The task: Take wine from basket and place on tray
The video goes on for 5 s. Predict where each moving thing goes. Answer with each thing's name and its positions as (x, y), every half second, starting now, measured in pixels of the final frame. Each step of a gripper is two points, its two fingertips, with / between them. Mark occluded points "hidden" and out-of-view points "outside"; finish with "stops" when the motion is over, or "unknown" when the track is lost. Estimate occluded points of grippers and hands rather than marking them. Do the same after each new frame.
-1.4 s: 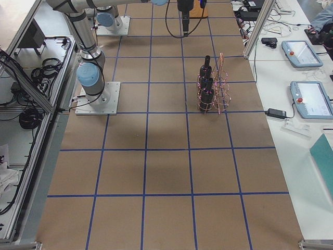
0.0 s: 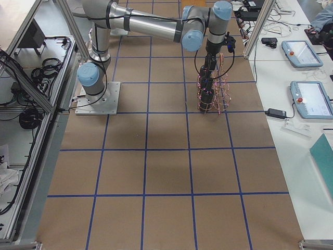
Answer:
dark wine bottle: (207, 86) (208, 79) (208, 72) (204, 64) (193, 54) (183, 44) (179, 39) stops
robot's right gripper: (208, 62)/(210, 73) (208, 68)/(209, 73) (210, 61)/(211, 65) (203, 42)/(203, 46) (184, 34)/(184, 38) (181, 28)/(180, 31) (178, 22)/(176, 25) (179, 20)/(178, 23) (178, 21)/(177, 24) (178, 20)/(176, 25) (180, 14)/(177, 22)

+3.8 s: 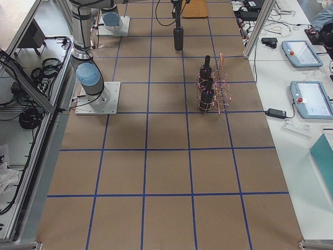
robot's left gripper: outside outside outside outside outside (179, 0)/(177, 7) (179, 13)/(177, 20) (181, 21)/(178, 28) (182, 22)/(179, 29) (182, 23)/(179, 28) (181, 25)/(179, 28)
robot's right gripper: (178, 21)/(177, 23) (178, 22)/(176, 24) (179, 17)/(175, 24) (183, 14)/(179, 23) (180, 22)/(178, 31) (176, 23)/(175, 33) (181, 22)/(180, 32) stops

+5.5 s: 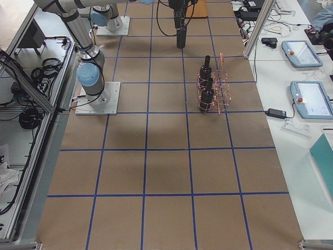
dark wine bottle: (182, 33) hidden hidden hidden hidden (196, 1) stops
robot's left gripper: (184, 20)/(183, 22) outside/(192, 2) outside outside outside outside outside outside outside outside outside

